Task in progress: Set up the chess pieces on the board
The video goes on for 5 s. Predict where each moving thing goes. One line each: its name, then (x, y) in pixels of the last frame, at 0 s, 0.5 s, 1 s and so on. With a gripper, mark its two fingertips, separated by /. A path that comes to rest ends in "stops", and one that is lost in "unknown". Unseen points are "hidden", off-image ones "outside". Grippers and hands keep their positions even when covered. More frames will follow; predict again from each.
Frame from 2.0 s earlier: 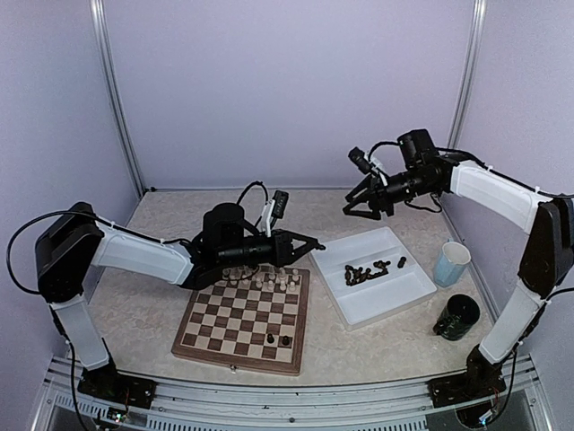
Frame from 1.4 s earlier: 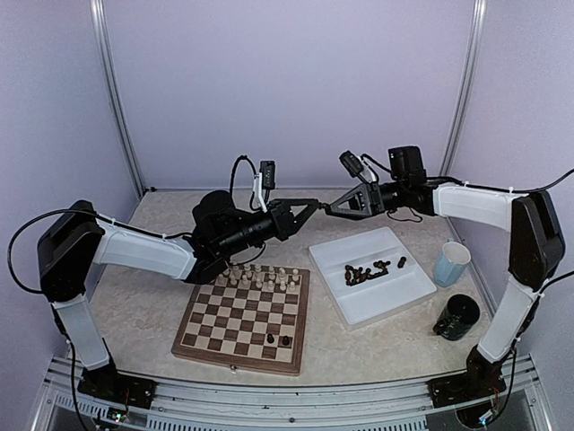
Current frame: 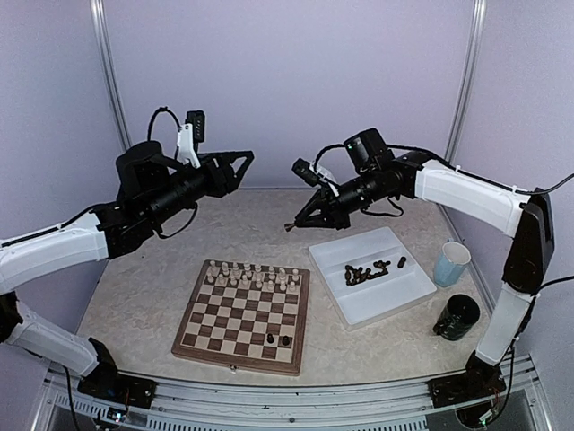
dark chess bishop: (291, 226) (257, 309) (255, 350) stops
robot's left gripper: (234, 156)/(252, 156) (191, 170)/(211, 169) (187, 167)/(207, 167) (185, 165)/(205, 164) (185, 165)/(205, 164) (187, 168)/(207, 167) (196, 180)/(216, 181) (200, 184)/(219, 184) stops
robot's right gripper: (297, 224)/(298, 221) (260, 305)/(259, 300) (258, 348)/(256, 343) (257, 349)/(254, 342) (259, 354)/(253, 339) (284, 297)/(278, 279) (372, 255)/(374, 249) (376, 255)/(379, 249) (347, 274)/(349, 269) (346, 277)/(350, 271) (341, 285)/(346, 277)

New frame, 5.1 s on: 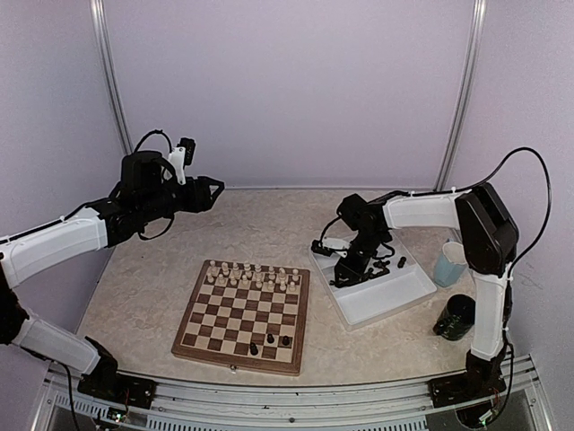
dark chess rook: (335, 283) (336, 281) (336, 270) (333, 250) (336, 253) (325, 257) (289, 265) hidden hidden hidden hidden
robot's left gripper: (204, 185)/(222, 185) (203, 187)/(221, 186) (231, 202)/(247, 203) (300, 231)/(312, 231) (325, 253)/(332, 253) (330, 250)/(332, 249) (290, 252)/(294, 253) (212, 324)/(217, 325) (187, 336)/(192, 336) (182, 334)/(187, 335) (180, 333)/(193, 334)
robot's right gripper: (338, 287)/(342, 279) (345, 287)/(347, 281) (349, 276)/(351, 272) (340, 259)/(341, 255) (340, 261)/(341, 257) (342, 264)/(342, 260) (354, 269)/(355, 265) stops

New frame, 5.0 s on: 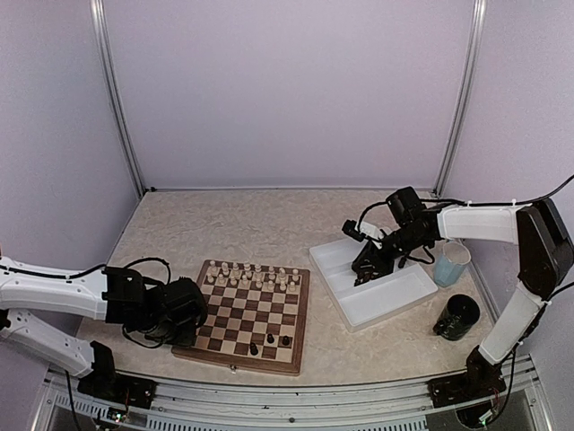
dark chess pawn: (358, 282) (358, 282) (360, 283) (364, 293) (364, 305) (364, 307) (365, 304) (352, 271) (335, 259) (330, 261) (330, 261)
robot's left gripper: (180, 333)/(193, 334) (223, 282)/(241, 284) (269, 267)/(284, 270) (278, 265)/(292, 268) (279, 263)/(293, 266) (279, 264)/(292, 267) (280, 262)/(293, 265) (293, 252)/(303, 252) (313, 259)/(322, 257) (322, 263)/(329, 261) (327, 262)/(329, 261)
robot's right gripper: (355, 268)/(356, 265) (356, 278)/(357, 274) (364, 280)/(364, 276) (360, 297)/(361, 292) (363, 311)/(363, 302) (366, 312)/(367, 300) (369, 306)/(369, 303) (355, 273)/(355, 270) (336, 263)/(336, 260) (332, 267)/(332, 264) (332, 267)/(332, 264)

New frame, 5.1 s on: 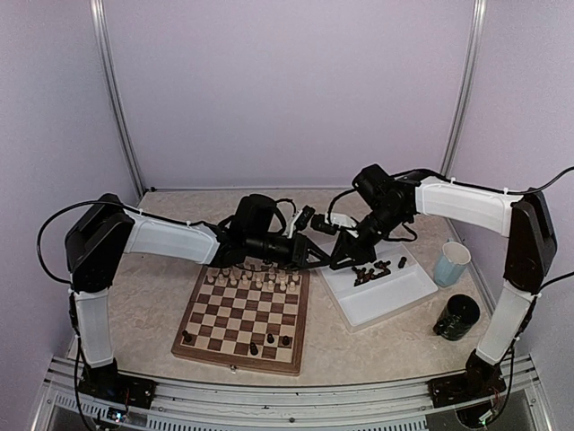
dark chess pawn: (330, 261) (326, 231) (328, 217) (328, 213) (322, 218) (309, 236) (282, 282) (258, 322) (257, 327) stops
robot's left gripper: (326, 262)/(329, 261) (316, 230)/(318, 229) (323, 210)/(325, 209) (325, 212)/(327, 211) (323, 215)/(329, 212) (233, 158)/(243, 154) (184, 173)/(195, 168) stops
robot's right gripper: (331, 268)/(331, 262) (348, 213)/(350, 207) (335, 215)/(332, 218) (333, 214)/(331, 216) (332, 214)/(332, 214) (304, 238)/(305, 236) (264, 300)/(263, 296) (261, 321)/(260, 316) (262, 329)/(261, 324) (261, 332)/(260, 325) (261, 335)/(259, 328)

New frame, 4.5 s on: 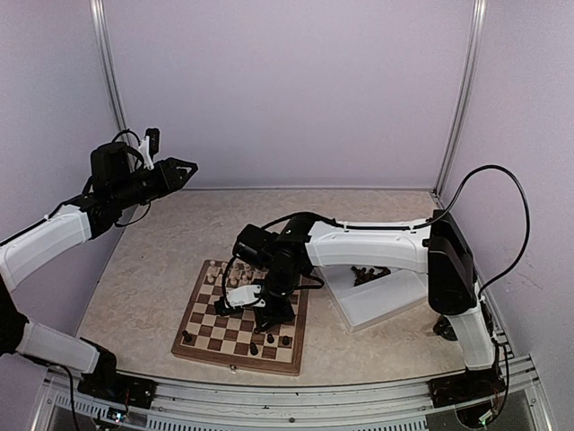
dark chess pawn: (257, 330) (259, 331) (253, 326) (239, 326) (231, 338) (233, 355) (236, 362) hidden hidden hidden hidden
robot's left gripper: (185, 172)/(195, 167) (185, 172)/(195, 167) (185, 172)/(195, 167) (186, 172)/(196, 167) (203, 214)/(216, 214) (227, 327)/(242, 338) (225, 349)/(243, 358) (227, 354)/(259, 366) (241, 358)/(259, 362) (241, 363)/(257, 365) (244, 363)/(250, 364)
robot's right gripper: (261, 332)/(260, 325) (261, 335)/(259, 328) (256, 332)/(255, 328) (255, 335)/(254, 329) (296, 282)/(295, 272) (318, 277)/(317, 266) stops

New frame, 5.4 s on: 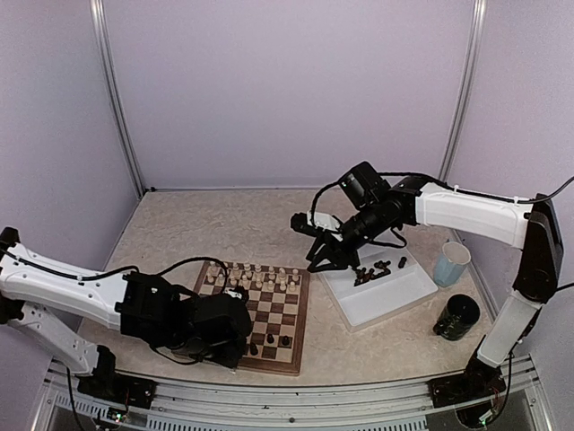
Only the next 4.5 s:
dark chess pawn: hidden (248, 288) (259, 280) (263, 281) (262, 281) (259, 285) (253, 298) (248, 326) (254, 335) (254, 338)
robot's left gripper: (237, 349)/(243, 351) (241, 287)/(247, 291) (253, 284)/(258, 288) (257, 284)/(262, 288) (258, 286)/(263, 290) (256, 283)/(264, 289) (197, 233)/(239, 252) (138, 211)/(179, 216) stops
robot's right gripper: (310, 269)/(309, 259) (280, 256)/(278, 249) (270, 274)/(266, 271) (266, 276)/(264, 274) (264, 280)/(263, 278) (261, 282)/(261, 281) (255, 295)/(256, 293) (248, 328)/(248, 324) (254, 336)/(253, 333) (253, 340)/(253, 336)

